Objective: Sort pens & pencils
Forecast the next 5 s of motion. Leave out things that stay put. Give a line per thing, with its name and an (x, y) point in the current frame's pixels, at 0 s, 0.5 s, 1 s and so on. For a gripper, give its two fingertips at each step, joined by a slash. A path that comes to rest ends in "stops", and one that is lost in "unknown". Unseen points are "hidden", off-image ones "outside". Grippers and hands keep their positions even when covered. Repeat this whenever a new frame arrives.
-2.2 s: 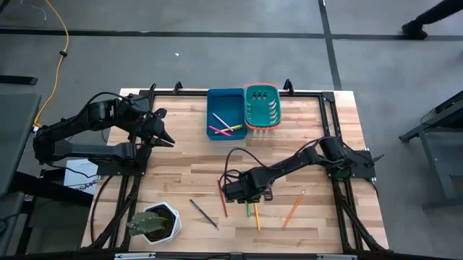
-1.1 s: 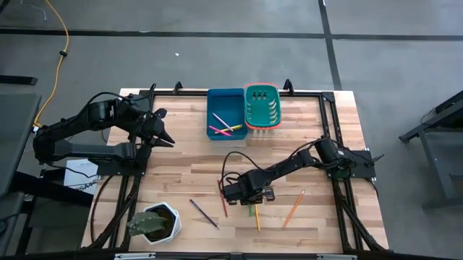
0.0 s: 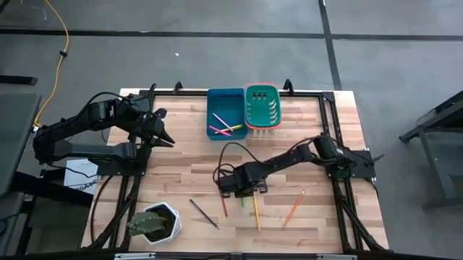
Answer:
green pen: (242, 194) (234, 182) (226, 157) (224, 127) (223, 115) (216, 118) (212, 117) stops
robot's left gripper: (174, 144)/(173, 146) (174, 144)/(173, 146) (174, 144)/(173, 146) (174, 144)/(173, 146) (175, 142)/(174, 144) (174, 143)/(173, 145) (174, 146)/(173, 148) (182, 129)/(181, 132) (148, 113)/(147, 115) (141, 119)/(141, 121) (142, 119)/(141, 122)
robot's right gripper: (241, 195)/(242, 195) (233, 181)/(234, 181) (225, 156)/(226, 156) (223, 125)/(224, 125) (223, 113)/(224, 113) (214, 118)/(218, 117) (201, 147)/(205, 144) (235, 141)/(238, 135) (273, 149)/(275, 141) (292, 149)/(295, 142) (282, 185)/(277, 174)

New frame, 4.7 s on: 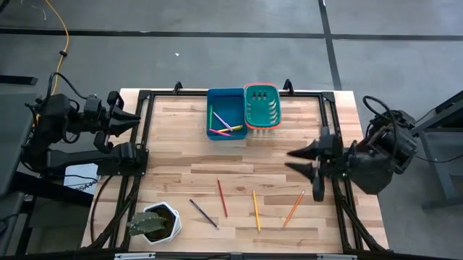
robot's left gripper: (142, 119)/(141, 122) (141, 120)/(141, 123) (141, 120)/(141, 123) (142, 121)/(141, 123) (143, 122)/(142, 125) (145, 126)/(144, 128) (145, 129)/(145, 131) (145, 134)/(145, 136) (145, 135)/(145, 138) (144, 125)/(144, 128) (144, 111)/(145, 113)
robot's right gripper: (285, 161)/(287, 153) (306, 170)/(299, 159) (327, 162)/(319, 152) (297, 157)/(294, 154) (273, 177)/(273, 176) (268, 189)/(270, 189) (273, 191)/(277, 192) (277, 191)/(282, 193) (257, 178)/(260, 178) (268, 158)/(270, 153) (300, 183)/(298, 178)

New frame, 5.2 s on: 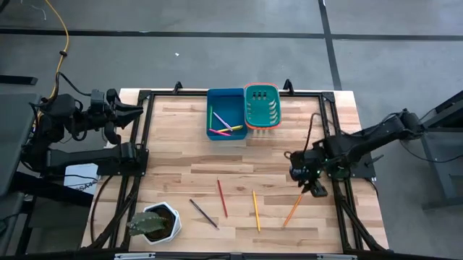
orange pencil: (294, 209) (294, 209) (294, 209) (294, 209) (294, 209) (294, 209) (294, 209) (294, 207) (289, 196) (278, 174) (265, 146)
robot's left gripper: (144, 109)/(144, 111) (144, 106)/(144, 108) (153, 115)/(153, 116) (153, 114)/(153, 115) (153, 114)/(153, 115) (153, 114)/(153, 115) (153, 114)/(153, 115) (153, 114)/(153, 115) (153, 114)/(153, 116) (153, 115)/(153, 117) (153, 120)/(153, 122)
robot's right gripper: (302, 193)/(299, 188) (303, 202)/(299, 197) (299, 210)/(295, 205) (299, 213)/(294, 209) (297, 207)/(292, 202) (299, 205)/(294, 201) (298, 204)/(295, 202) (295, 202)/(295, 202) (286, 198)/(285, 198) (274, 183)/(274, 183) (257, 161)/(257, 160)

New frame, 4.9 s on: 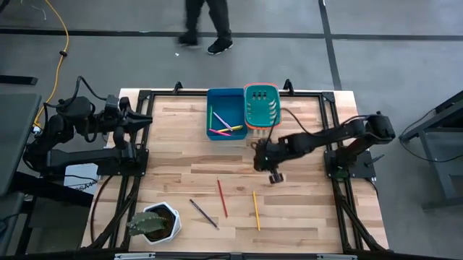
orange pencil: (267, 150) (256, 130) (251, 112) (257, 104) (260, 104) (261, 105) (258, 108) stops
robot's left gripper: (153, 119)/(153, 121) (154, 122)/(153, 124) (154, 123)/(154, 125) (154, 124)/(153, 126) (154, 125)/(154, 127) (154, 127)/(154, 129) (154, 127)/(154, 129) (154, 127)/(154, 129) (154, 128)/(154, 130) stops
robot's right gripper: (260, 166)/(260, 165) (253, 137)/(253, 137) (257, 115)/(257, 114) (260, 109)/(261, 108) (264, 109)/(264, 109) (262, 112)/(263, 112) (260, 110)/(262, 110) (255, 113)/(257, 112) (235, 130)/(235, 129) (235, 178)/(234, 176) (244, 204)/(245, 202)

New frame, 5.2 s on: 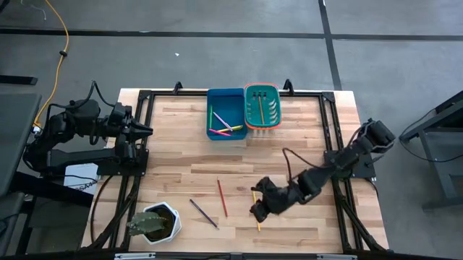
robot's left gripper: (154, 131)/(153, 133) (153, 134)/(153, 136) (151, 142)/(150, 144) (150, 142)/(150, 144) (150, 143)/(150, 145) stops
robot's right gripper: (250, 210)/(252, 209) (245, 222)/(246, 221) (246, 213)/(249, 211) (253, 212)/(257, 211) (254, 209)/(258, 209) (252, 213)/(257, 212) (254, 212)/(258, 211) (254, 212)/(259, 212) (254, 207)/(259, 206) (261, 196)/(265, 195) (255, 197)/(259, 196)

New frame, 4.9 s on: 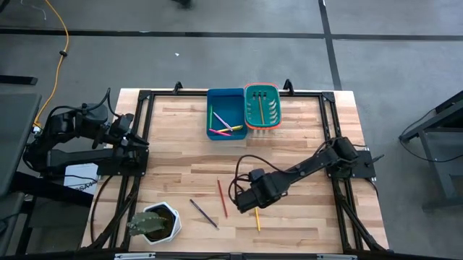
robot's right gripper: (256, 196)/(260, 195) (248, 187)/(253, 186) (282, 157)/(287, 157) (257, 182)/(260, 182) (260, 197)/(264, 197) (257, 202)/(261, 201) (256, 209)/(260, 209) (254, 212)/(258, 212) stops

